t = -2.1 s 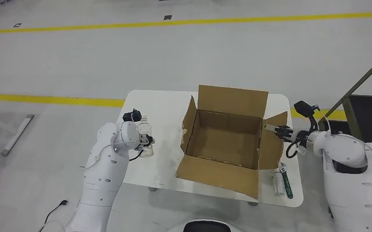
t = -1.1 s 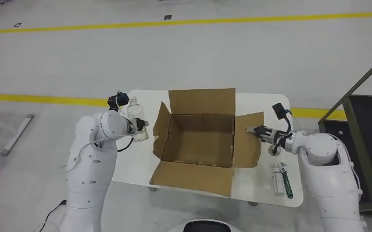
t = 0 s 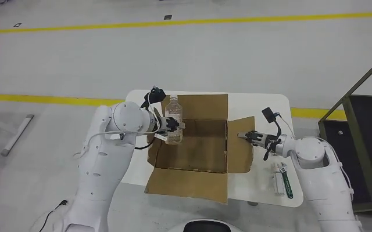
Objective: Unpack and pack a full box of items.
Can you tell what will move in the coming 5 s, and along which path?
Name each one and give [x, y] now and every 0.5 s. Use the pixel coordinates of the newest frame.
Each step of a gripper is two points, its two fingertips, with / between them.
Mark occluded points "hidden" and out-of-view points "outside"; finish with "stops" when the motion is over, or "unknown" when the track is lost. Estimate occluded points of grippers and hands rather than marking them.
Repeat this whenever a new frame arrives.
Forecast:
brown cardboard box: [192, 147] [189, 148] [189, 150] [188, 151] stops
clear plastic water bottle: [174, 121] [184, 138] [181, 151] [179, 153] [178, 155] [184, 159] [190, 159] [187, 159] stops
robot's left gripper: [169, 128]/[185, 126] [178, 144]/[194, 144] [174, 157]/[189, 157] [173, 157]/[187, 156] [165, 157]/[190, 157] [170, 139]/[199, 141] [157, 127]/[189, 126] [153, 120]/[185, 118] stops
robot's right gripper: [237, 135]/[237, 135] [234, 136]/[234, 136] [233, 137]/[234, 137] [232, 138]/[232, 138] [229, 140]/[232, 141] [230, 126]/[248, 130] [264, 133]/[295, 130] [282, 143]/[282, 143] [293, 167]/[304, 165] [277, 180]/[299, 179] [273, 183]/[290, 182]

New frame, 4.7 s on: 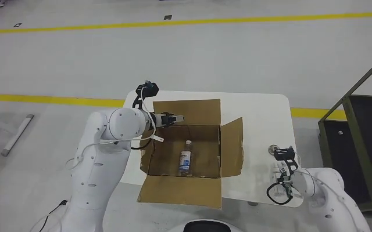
clear plastic water bottle: [185, 159] [187, 159] [184, 159] [184, 159] [184, 159] [184, 159] [184, 159] [184, 159] [184, 159] [182, 159] [175, 159]
small white spray bottle: [278, 180] [278, 180] [278, 177] [280, 140] [263, 125] [236, 124] [200, 133] [193, 151] [195, 157] [193, 160] [187, 162]
robot's left gripper: [153, 120]/[185, 118] [153, 120]/[185, 118] [153, 120]/[185, 118] [138, 109]/[170, 106] [98, 109]/[135, 103] stops
robot's right gripper: [274, 182]/[295, 180] [272, 183]/[288, 182] [274, 180]/[282, 180] [277, 143]/[285, 144] [254, 128]/[259, 127] [238, 127]/[243, 126] [189, 146]/[194, 145] [190, 154]/[195, 153] [190, 160]/[196, 160] [188, 163]/[195, 164] [179, 162]/[185, 163]

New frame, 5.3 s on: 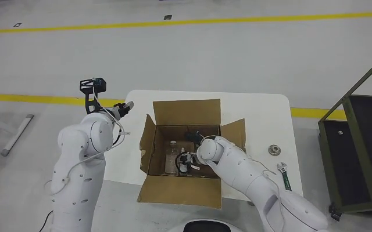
small white spray bottle: [184, 162] [192, 162] [189, 162] [188, 163] stops
robot's right gripper: [175, 162]/[189, 164] [169, 140]/[194, 142] [237, 138]/[243, 138] [274, 157]/[274, 157] [280, 154]/[280, 154] [302, 148]/[302, 148] [295, 155]/[295, 155] [298, 162]/[298, 162] [307, 167]/[307, 167] [295, 177]/[297, 177] [286, 181]/[298, 180]

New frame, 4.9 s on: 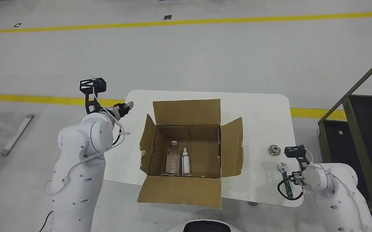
green-handled adjustable wrench: [286, 180] [286, 180] [286, 180] [286, 180] [286, 171] [283, 149] [276, 137] [235, 128] [207, 141] [196, 157] [197, 161]
robot's right gripper: [288, 179]/[301, 179] [283, 181]/[295, 181] [282, 182]/[294, 182] [281, 183]/[292, 183] [286, 176]/[288, 176] [282, 148]/[283, 148] [273, 140]/[274, 140] [239, 125]/[239, 125] [191, 149]/[192, 149] [195, 158]/[196, 158] [187, 160]/[199, 160]

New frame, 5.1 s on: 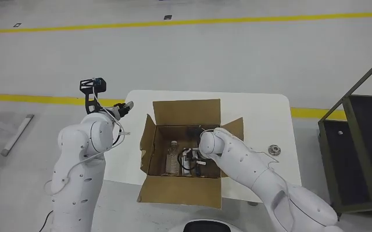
round metal flange: [274, 150] [274, 150] [274, 150] [274, 150] [274, 150] [274, 150] [274, 150] [274, 150] [274, 150] [255, 151] [230, 152]
robot's right gripper: [183, 160]/[200, 159] [184, 122]/[195, 124] [249, 101]/[249, 101] [305, 129]/[305, 129] [281, 145]/[287, 144] [270, 146]/[281, 144] [269, 150]/[281, 148] [269, 150]/[281, 149] [270, 151]/[277, 150] [272, 130]/[276, 130] [234, 106]/[238, 105]

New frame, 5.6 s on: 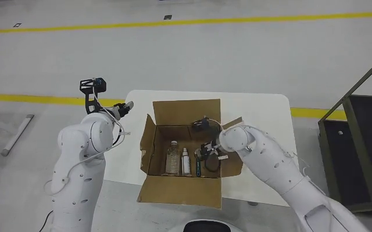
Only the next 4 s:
robot's left gripper: [98, 109]/[135, 103] [98, 109]/[135, 103] [98, 109]/[135, 103] [98, 109]/[135, 103] [97, 112]/[133, 111] [120, 129]/[121, 129] [137, 134]/[137, 134] [140, 132]/[141, 132] [143, 132]/[143, 133]
robot's right gripper: [198, 155]/[202, 153] [199, 162]/[205, 159] [187, 138]/[211, 127] [256, 104]/[268, 106] [251, 133]/[251, 134] [242, 137]/[242, 137] [227, 139]/[227, 139] [208, 149]/[208, 149] [206, 146]/[206, 147]

